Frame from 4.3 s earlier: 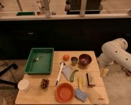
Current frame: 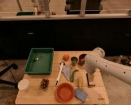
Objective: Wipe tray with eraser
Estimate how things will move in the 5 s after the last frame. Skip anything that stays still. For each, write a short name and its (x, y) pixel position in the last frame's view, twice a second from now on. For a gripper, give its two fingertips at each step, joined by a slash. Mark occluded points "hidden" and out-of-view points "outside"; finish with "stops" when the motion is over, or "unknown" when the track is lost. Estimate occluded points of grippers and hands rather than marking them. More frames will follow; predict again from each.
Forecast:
robot's right gripper: (91, 81)/(83, 68) (87, 81)/(80, 68) (85, 81)/(78, 68) (91, 80)/(89, 67) (90, 82)/(96, 72) (89, 84)/(96, 75) (87, 84)/(94, 76) (86, 85)/(94, 76) (87, 84)/(94, 77) (91, 81)/(93, 79) (94, 80)/(95, 80)

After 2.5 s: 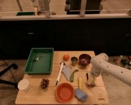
whiteboard eraser: (90, 80) (90, 80) (90, 80) (91, 80) (91, 79) (92, 78) (93, 78) (90, 77) (87, 75) (83, 73) (80, 72)
robot's right gripper: (89, 84)/(96, 75) (87, 84)/(94, 76) (86, 85)/(94, 76) (87, 84)/(94, 77) (91, 81)/(93, 79) (94, 80)/(95, 80) (95, 79)/(96, 79) (95, 79)/(95, 78) (94, 78)/(95, 77) (95, 77)/(95, 76) (91, 75)/(91, 75)

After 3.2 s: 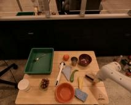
whiteboard eraser: (93, 77) (89, 76) (85, 74) (82, 73) (78, 71) (75, 70) (71, 68) (68, 67) (64, 65) (60, 64) (57, 62)
robot's right gripper: (95, 79)/(95, 78) (95, 78)/(95, 78) (95, 77)/(95, 77) (94, 76)/(95, 76) (89, 75)/(89, 74) (84, 73)/(84, 72) (79, 71)/(79, 71) (73, 69)/(73, 68) (67, 66)/(67, 65) (62, 64)/(62, 63) (60, 63)/(60, 62)

